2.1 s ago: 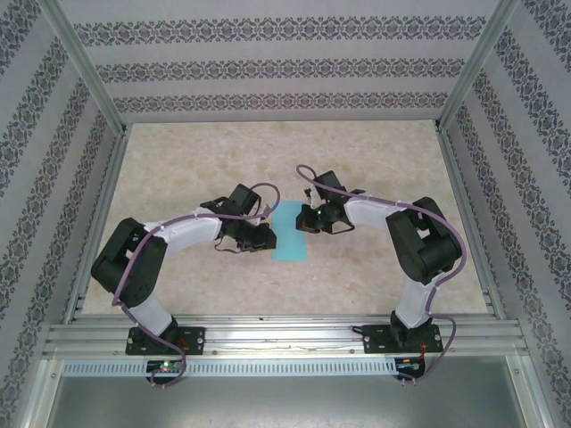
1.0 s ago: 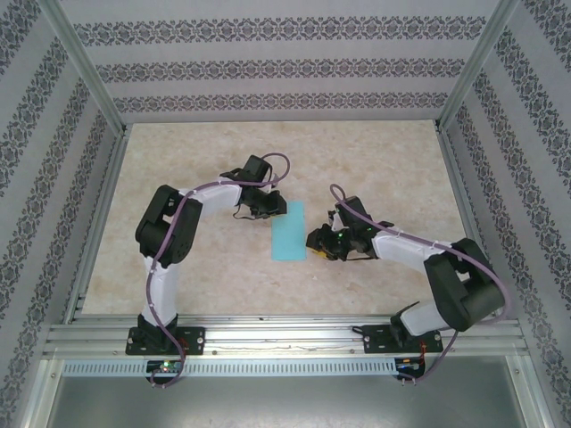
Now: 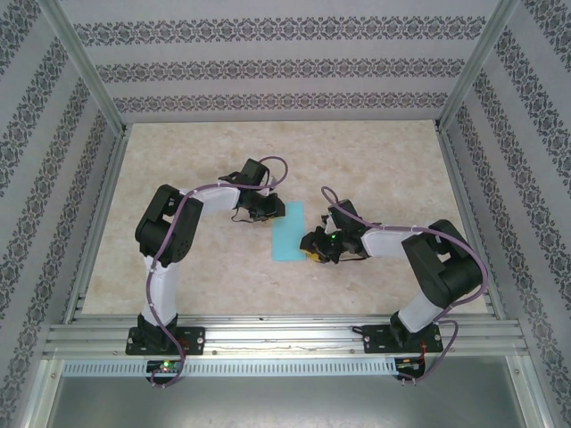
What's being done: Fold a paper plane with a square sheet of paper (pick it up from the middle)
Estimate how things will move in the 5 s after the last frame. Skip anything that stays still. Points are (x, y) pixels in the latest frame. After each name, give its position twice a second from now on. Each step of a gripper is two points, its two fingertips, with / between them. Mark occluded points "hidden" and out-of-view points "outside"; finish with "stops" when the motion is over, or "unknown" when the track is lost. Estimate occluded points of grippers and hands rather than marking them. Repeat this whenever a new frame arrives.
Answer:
robot's right gripper: (300, 250)/(305, 255) (298, 247)/(304, 252) (299, 245)/(304, 249) (299, 243)/(304, 247) (299, 244)/(304, 246) (301, 245)/(307, 247) (300, 248)/(307, 251) (300, 245)/(306, 248) (295, 240)/(301, 243) (290, 242)/(296, 245) (289, 240)/(294, 244)

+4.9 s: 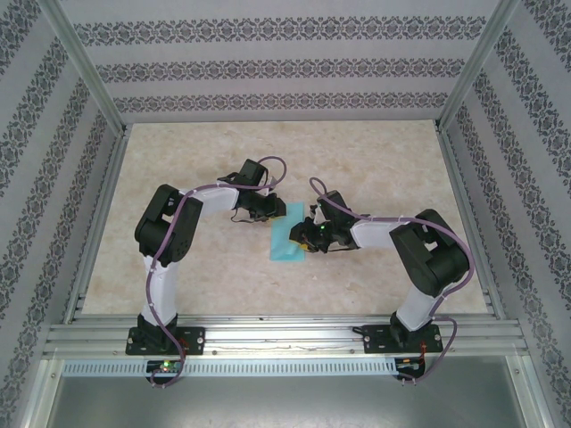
robot's left gripper: (279, 217)/(285, 216) (275, 219)/(285, 215) (267, 210)/(279, 208) (279, 242)/(288, 255) (287, 253)/(292, 272) (289, 243)/(295, 259) (289, 246)/(293, 255) (291, 249)/(291, 250) (289, 243)/(289, 243) (287, 240)/(288, 240) (291, 235)/(291, 235)
robot's right gripper: (289, 240)/(294, 244) (289, 240)/(294, 244) (287, 240)/(292, 244) (286, 233)/(291, 237) (286, 233)/(290, 236) (286, 232)/(290, 236) (286, 232)/(290, 236) (286, 232)/(290, 236) (289, 231)/(294, 235) (299, 230)/(304, 236) (296, 245)/(297, 245)

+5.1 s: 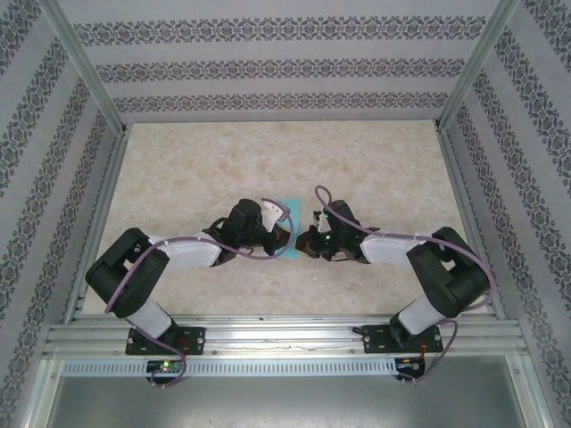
robot's left gripper: (291, 235)/(291, 235) (290, 235)/(290, 235) (285, 233)/(289, 236) (268, 231)/(277, 238) (269, 221)/(275, 221) (263, 232)/(269, 232) stops
robot's right gripper: (294, 248)/(294, 248) (290, 244)/(290, 244) (289, 240)/(289, 240) (289, 238)/(292, 241) (294, 235)/(297, 238) (292, 234)/(296, 239) (293, 234)/(297, 239) (287, 238)/(292, 244) (283, 239)/(289, 244) stops

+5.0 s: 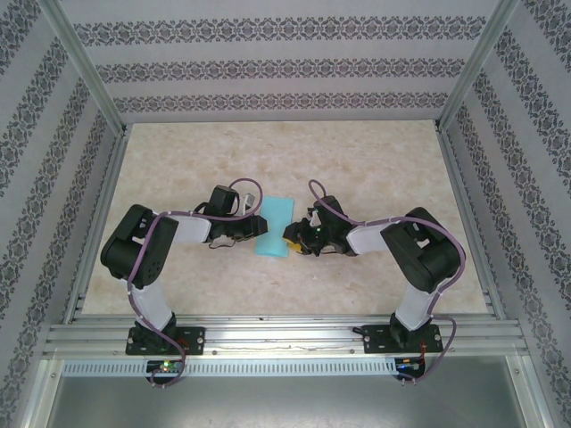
robot's left gripper: (264, 233)/(269, 231) (264, 233)/(269, 231) (263, 222)/(270, 221) (273, 248)/(282, 259) (269, 249)/(277, 264) (273, 244)/(279, 257) (276, 247)/(277, 249) (276, 246)/(277, 247) (278, 244)/(279, 244) (280, 245)/(280, 246) (288, 244)/(288, 244)
robot's right gripper: (282, 239)/(288, 245) (278, 225)/(283, 232) (279, 226)/(283, 231) (276, 226)/(279, 230) (273, 227)/(276, 231) (273, 227)/(276, 231) (273, 227)/(277, 231) (274, 227)/(277, 231) (274, 227)/(277, 230) (284, 223)/(289, 229) (306, 230)/(308, 232)

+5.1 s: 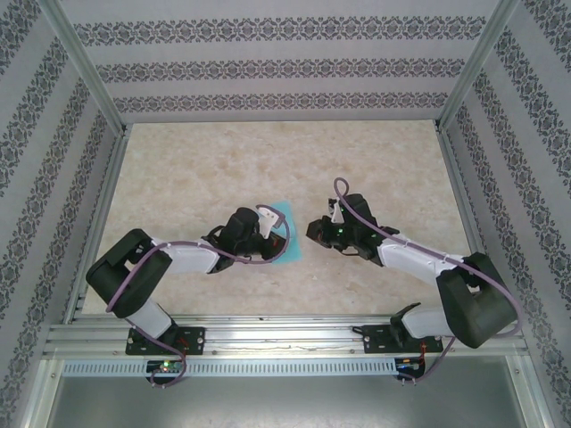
folded light blue paper: (281, 232) (279, 231) (275, 228) (270, 225) (270, 224) (274, 223) (278, 223) (279, 222) stops
robot's left gripper: (288, 243)/(288, 243) (287, 241)/(287, 241) (280, 241)/(281, 241) (279, 238)/(279, 238) (280, 237)/(280, 237) (271, 229)/(271, 229) (268, 230)/(269, 231) (269, 230)/(269, 230) (268, 225)/(268, 225) stops
robot's right gripper: (306, 233)/(307, 234) (294, 251)/(294, 252) (296, 253)/(296, 254) (294, 250)/(294, 250) (286, 246)/(286, 246) (291, 248)/(291, 248) (287, 243)/(287, 243) stops

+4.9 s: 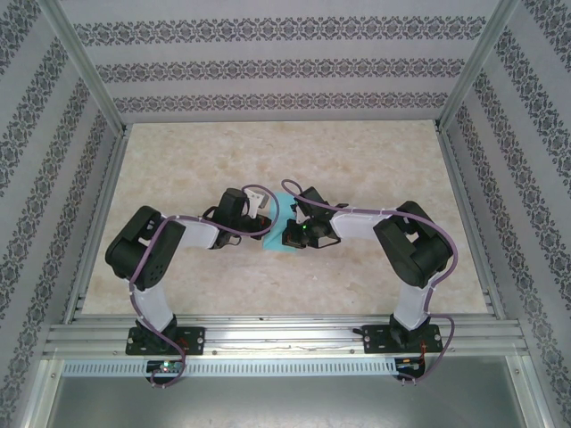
robot's right gripper: (284, 244)/(285, 244) (284, 244)/(285, 244) (284, 244)/(284, 244) (288, 231)/(288, 232) (277, 228)/(277, 228) (281, 231)/(281, 231) (290, 220)/(290, 220) (293, 226)/(293, 226) (303, 223)/(303, 224) (296, 218)/(296, 218) (289, 228)/(289, 228)

